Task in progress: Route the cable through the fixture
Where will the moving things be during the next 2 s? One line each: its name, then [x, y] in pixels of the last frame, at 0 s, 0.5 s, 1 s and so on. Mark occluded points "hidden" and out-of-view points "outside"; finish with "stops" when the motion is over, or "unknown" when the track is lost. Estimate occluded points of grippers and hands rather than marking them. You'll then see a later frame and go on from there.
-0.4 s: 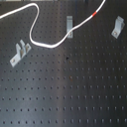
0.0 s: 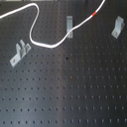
white cable with red band: [45, 45] [46, 46] [52, 46] [53, 49] [53, 50]

